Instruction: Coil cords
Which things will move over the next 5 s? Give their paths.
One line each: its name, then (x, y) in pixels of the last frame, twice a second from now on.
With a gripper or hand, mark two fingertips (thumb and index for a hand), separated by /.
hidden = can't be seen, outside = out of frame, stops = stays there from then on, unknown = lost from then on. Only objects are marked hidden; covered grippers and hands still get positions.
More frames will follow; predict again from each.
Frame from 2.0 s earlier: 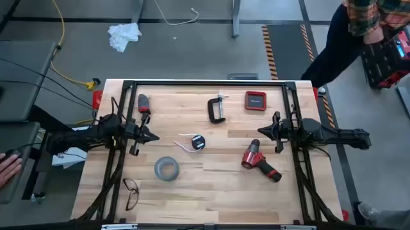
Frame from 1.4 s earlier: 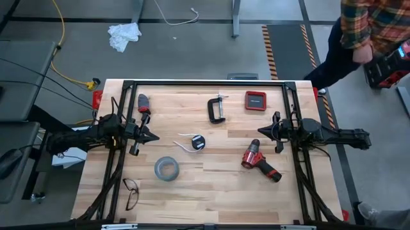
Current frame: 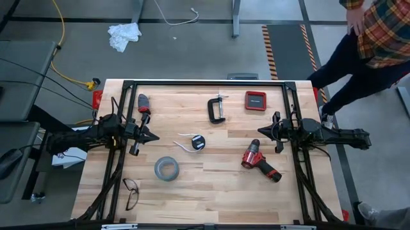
bystander's left hand: (348, 32)/(356, 35) (356, 34)/(362, 37) (359, 36)/(365, 38) (356, 40)/(363, 43) (358, 42)/(365, 45) (358, 43)/(366, 46) (358, 42)/(366, 46) (358, 42)/(365, 45) (358, 42)/(366, 46) (359, 44)/(367, 48) (358, 45)/(367, 49)
robot's left gripper: (159, 139)/(159, 139) (159, 139)/(159, 139) (159, 139)/(159, 139) (159, 139)/(159, 139) (136, 116)/(136, 116) (160, 107)/(160, 107) (174, 117)/(173, 115) (185, 133)/(186, 132) (185, 145)/(190, 145) (191, 143)/(197, 142) (195, 142)/(198, 141)
robot's right gripper: (257, 130)/(257, 130) (257, 130)/(257, 130) (279, 106)/(279, 106) (242, 119)/(242, 119) (228, 115)/(228, 115) (233, 106)/(233, 106) (243, 113)/(243, 113) (247, 120)/(247, 120) (248, 118)/(248, 118) stops

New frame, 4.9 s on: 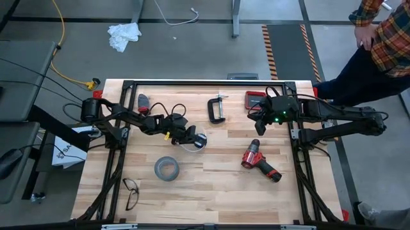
black cord spool: (200, 141) (203, 137) (207, 134) (211, 131) (212, 130) (212, 128) (212, 126) (213, 123) (204, 121) (196, 121) (195, 126)
white cord: (194, 142) (200, 141) (199, 139) (206, 140) (209, 140) (208, 138) (207, 136) (206, 133) (200, 129) (195, 125) (194, 125)
bystander's left hand: (359, 46)/(367, 50) (357, 43)/(365, 47) (352, 27)/(357, 31) outside outside outside outside (314, 3)/(316, 6) outside outside outside
bystander's right hand: outside outside outside (377, 25)/(366, 33) (374, 21)/(364, 29) (374, 18)/(363, 27) (375, 19)/(365, 28) (377, 19)/(366, 28) (375, 18)/(364, 28) (371, 17)/(361, 27) (370, 16)/(360, 26)
robot's left gripper: (194, 142)/(199, 141) (196, 139)/(197, 138) (195, 137)/(199, 136) (198, 128)/(201, 125) (204, 127)/(208, 125) (205, 128)/(209, 127) (208, 126)/(208, 126) (211, 122)/(211, 122) (199, 118)/(199, 118) (192, 118)/(192, 118) (191, 129)/(191, 129)
robot's right gripper: (248, 116)/(248, 116) (248, 116)/(248, 116) (248, 115)/(248, 115) (247, 113)/(247, 113) (247, 113)/(247, 113) (247, 112)/(247, 112) (247, 111)/(247, 111) (240, 113)/(240, 113) (227, 122)/(228, 118) (214, 123)/(215, 116) (207, 119)/(207, 112)

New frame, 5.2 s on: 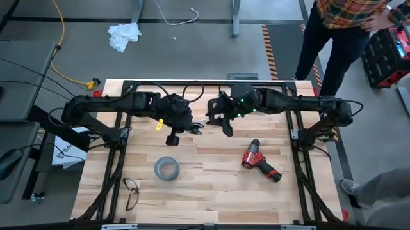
black cord spool: (195, 128) (196, 129) (196, 129) (194, 126) (193, 121) (188, 120) (176, 126) (185, 124) (190, 113) (191, 107) (190, 107)
white cord: (195, 127) (196, 127) (196, 126) (195, 123) (195, 120) (196, 122) (195, 130) (198, 129) (200, 124) (202, 120) (202, 121)
robot's left gripper: (191, 129)/(191, 129) (192, 129)/(192, 129) (194, 128)/(194, 128) (191, 129)/(191, 129) (192, 126)/(192, 126) (188, 115)/(188, 115) (175, 122)/(175, 122) (180, 126)/(180, 126) (188, 117)/(188, 117) (187, 113)/(187, 113) (184, 112)/(184, 112)
robot's right gripper: (206, 123)/(206, 116) (202, 123)/(202, 116) (201, 124)/(201, 122) (198, 116)/(198, 116) (203, 110)/(203, 110) (207, 116)/(207, 116) (209, 117)/(209, 112) (208, 117)/(207, 112) (213, 122)/(211, 119) (204, 123)/(202, 118) (219, 127)/(218, 122)

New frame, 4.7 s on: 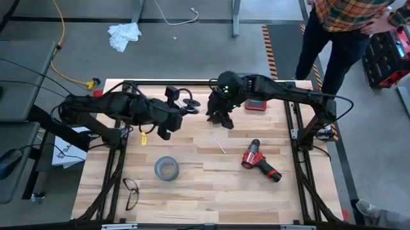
black cord spool: (191, 106) (189, 108) (186, 107) (185, 109) (183, 110) (192, 120) (194, 109) (183, 105) (180, 114) (183, 120) (181, 126)
white cord: (202, 119) (202, 122) (201, 121) (201, 122) (200, 122) (203, 125) (205, 119) (205, 114) (206, 115) (209, 118) (216, 127)
bystander's left hand: (307, 3)/(311, 7) (309, 9)/(306, 11) (304, 18)/(298, 20) (305, 18)/(300, 21) (307, 18)/(302, 22) (308, 18)/(303, 22) (309, 18)/(304, 22) (309, 18)/(304, 22) (309, 16)/(305, 19) (310, 12)/(307, 15) (308, 20)/(304, 23)
robot's left gripper: (186, 110)/(186, 110) (184, 112)/(184, 112) (181, 110)/(181, 110) (181, 109)/(181, 109) (178, 110)/(178, 110) (186, 125)/(186, 125) (195, 115)/(195, 115) (175, 104)/(175, 104) (189, 126)/(189, 126) (189, 127)/(189, 127) (174, 129)/(174, 129)
robot's right gripper: (208, 121)/(207, 116) (211, 126)/(209, 121) (198, 118)/(197, 113) (190, 116)/(189, 111) (195, 118)/(195, 117) (199, 111)/(199, 111) (205, 105)/(205, 105) (216, 116)/(216, 116) (209, 107)/(209, 107) (209, 111)/(209, 111) (233, 132)/(233, 132)

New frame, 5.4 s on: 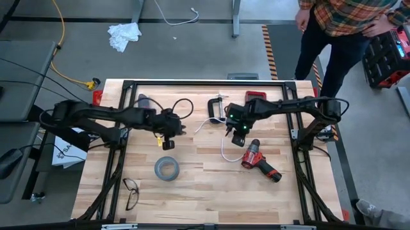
bystander's left hand: (306, 28)/(301, 31) (309, 29)/(303, 31) (327, 50)/(321, 51) outside outside outside outside outside outside outside outside
bystander's right hand: (372, 22)/(362, 32) (375, 26)/(366, 36) (381, 49)/(372, 56) (371, 85)/(373, 93) (390, 109)/(394, 117) outside outside outside outside outside outside
robot's left gripper: (178, 131)/(178, 132) (179, 130)/(180, 135) (188, 124)/(189, 129) (196, 122)/(198, 127) (192, 129)/(194, 132) (195, 129)/(195, 129) (183, 126)/(183, 126) (174, 133)/(174, 133) (173, 134)/(173, 134) (170, 136)/(170, 137) (174, 136)/(174, 136)
robot's right gripper: (235, 139)/(235, 139) (235, 142)/(237, 135) (225, 129)/(227, 122) (229, 124)/(231, 117) (229, 124)/(231, 117) (236, 119)/(238, 112) (229, 120)/(232, 114) (215, 128)/(217, 122) stops

